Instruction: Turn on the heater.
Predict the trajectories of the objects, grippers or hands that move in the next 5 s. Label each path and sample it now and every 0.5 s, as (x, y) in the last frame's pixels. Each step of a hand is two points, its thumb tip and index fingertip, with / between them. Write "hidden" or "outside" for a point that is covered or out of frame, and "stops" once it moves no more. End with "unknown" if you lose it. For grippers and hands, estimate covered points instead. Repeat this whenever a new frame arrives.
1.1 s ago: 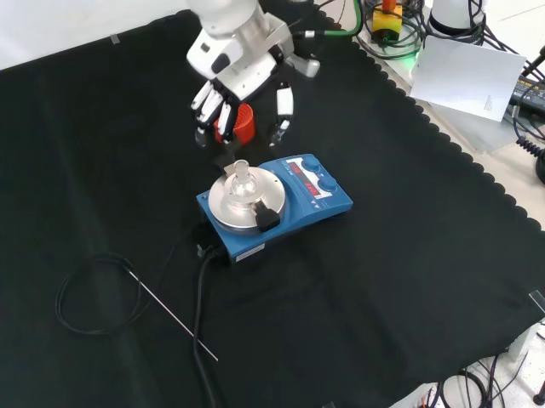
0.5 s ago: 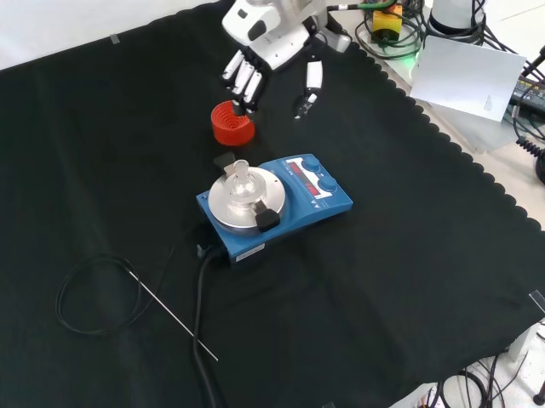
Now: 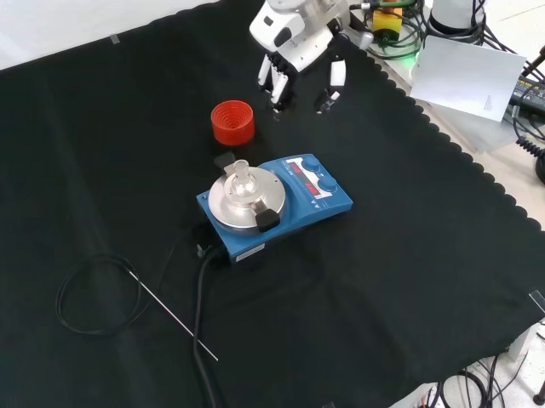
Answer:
white five-fingered robot hand: (319, 111)/(277, 116) (330, 118)/(286, 129) (339, 125)/(298, 143) (349, 133)/(310, 157) (355, 140)/(319, 168) (356, 146)/(322, 174) (358, 149)/(323, 177) (360, 150)/(325, 179) stops

